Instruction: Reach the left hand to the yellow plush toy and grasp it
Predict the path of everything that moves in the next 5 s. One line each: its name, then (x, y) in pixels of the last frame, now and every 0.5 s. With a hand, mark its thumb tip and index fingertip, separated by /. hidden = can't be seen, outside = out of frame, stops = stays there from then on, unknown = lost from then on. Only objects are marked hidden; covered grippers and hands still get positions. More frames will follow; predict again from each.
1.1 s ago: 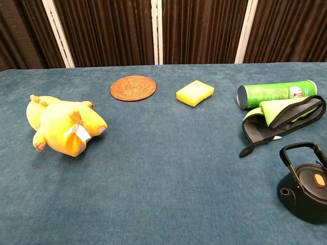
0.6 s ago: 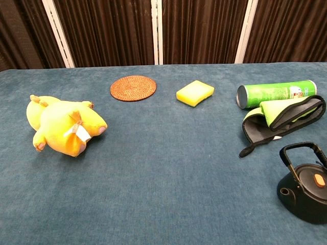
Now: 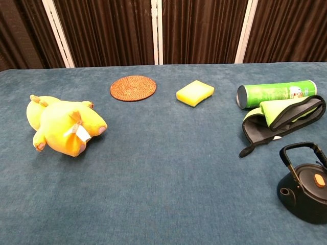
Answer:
yellow plush toy: (65, 124) (65, 124) (65, 124) (69, 126) (76, 129) (70, 125) (67, 125) (62, 122) (59, 119) (65, 122) (64, 119)
left robot hand: outside outside (12, 101)/(52, 86) (40, 113)/(76, 98) (61, 127)/(98, 109) (61, 118)/(98, 103) (51, 114)/(86, 99) (42, 119)/(77, 102) (37, 116)/(72, 99) (50, 121)/(86, 103) (60, 116)/(96, 97)

